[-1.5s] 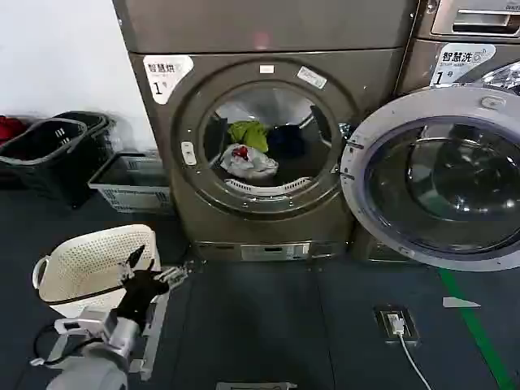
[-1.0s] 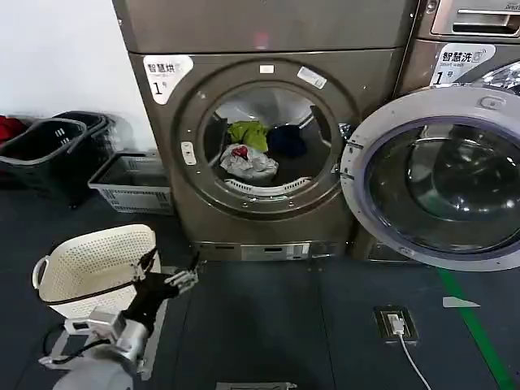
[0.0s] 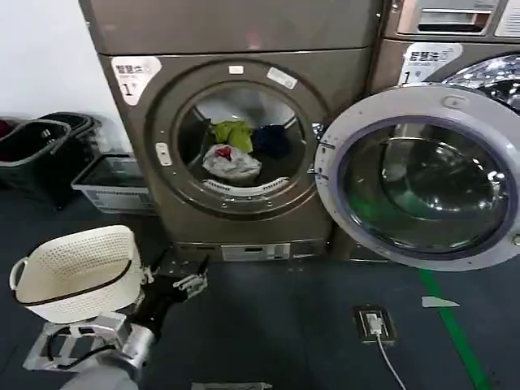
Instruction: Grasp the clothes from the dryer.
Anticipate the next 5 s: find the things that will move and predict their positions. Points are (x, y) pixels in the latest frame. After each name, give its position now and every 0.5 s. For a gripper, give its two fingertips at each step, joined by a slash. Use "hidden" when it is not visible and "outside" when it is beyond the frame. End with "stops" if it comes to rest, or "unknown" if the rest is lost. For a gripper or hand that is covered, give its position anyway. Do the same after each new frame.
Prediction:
grey garment with red patch: (231, 163) (223, 164) (216, 164) (214, 165) (214, 171) (214, 178) (214, 185) (212, 194) (210, 203) (208, 212) (206, 221)

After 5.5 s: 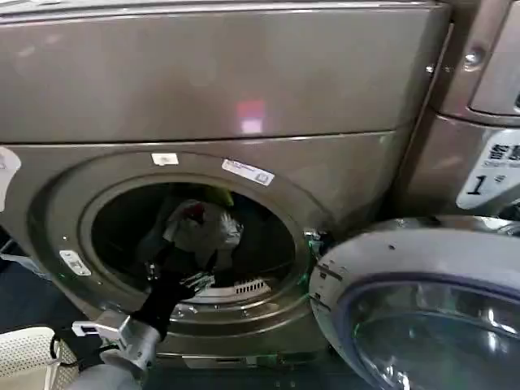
grey garment with red patch: (203, 232) (204, 236) (204, 236) (204, 236) (204, 236) (204, 236) (204, 236) (205, 236) (207, 237) (212, 235) (229, 230)
black robot gripper: (173, 241)/(217, 249) (176, 235)/(219, 242) (187, 203)/(225, 211) (187, 207)/(227, 210) (189, 209)/(227, 213) (192, 216)/(227, 220) (194, 223)/(227, 227) (199, 230)/(223, 233) (207, 234)/(214, 235) (214, 227)/(220, 228) (229, 217)/(235, 219)

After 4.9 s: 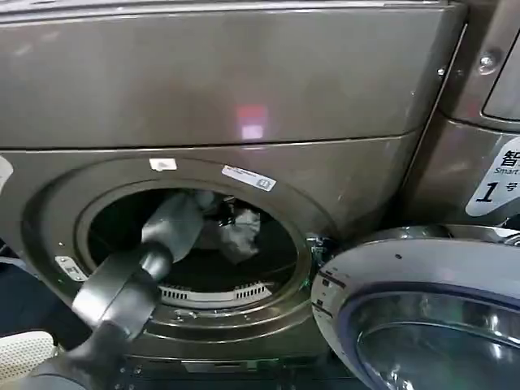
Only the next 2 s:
grey garment with red patch: (227, 232) (236, 222) (231, 217) (220, 217) (217, 219)
black robot gripper: (227, 219)/(233, 221) (236, 208)/(241, 211) (229, 199)/(235, 201) (216, 193)/(222, 194) (211, 192)/(218, 193)

